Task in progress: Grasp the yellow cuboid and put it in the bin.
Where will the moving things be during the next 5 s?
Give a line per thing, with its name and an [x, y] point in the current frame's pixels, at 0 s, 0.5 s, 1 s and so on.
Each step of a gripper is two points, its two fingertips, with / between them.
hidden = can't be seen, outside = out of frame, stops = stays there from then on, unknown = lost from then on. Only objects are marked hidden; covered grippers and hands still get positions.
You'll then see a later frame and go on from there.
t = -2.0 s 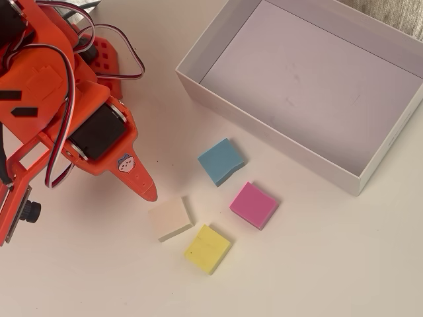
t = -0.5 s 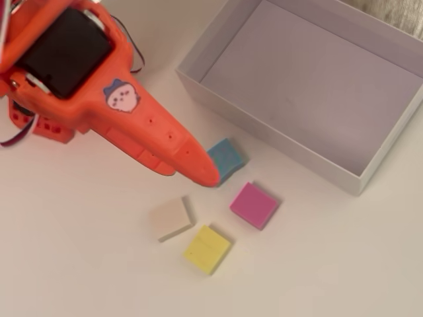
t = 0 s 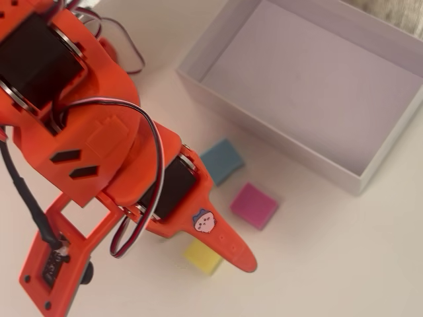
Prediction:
yellow cuboid: [208, 249] [208, 249] [209, 250] [210, 251] [207, 250] [210, 226] [235, 111] [264, 31] [312, 92] [329, 143] [329, 143]
gripper: [210, 234]/[250, 269] [203, 235]/[242, 271] [196, 240]/[233, 278] [198, 241]/[235, 278] [200, 239]/[229, 268] [201, 243]/[214, 255] [211, 270]/[224, 278] [258, 31]/[273, 15] [293, 80]/[338, 49] [274, 196]/[318, 159] [154, 228]/[181, 240]

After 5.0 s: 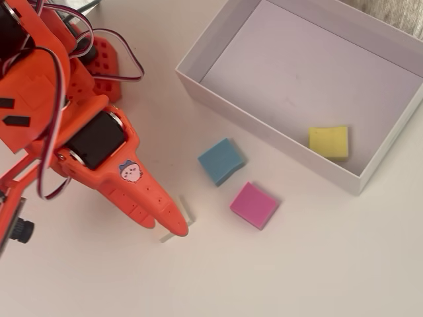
gripper: [154, 228]/[181, 240] [149, 221]/[149, 221] stops

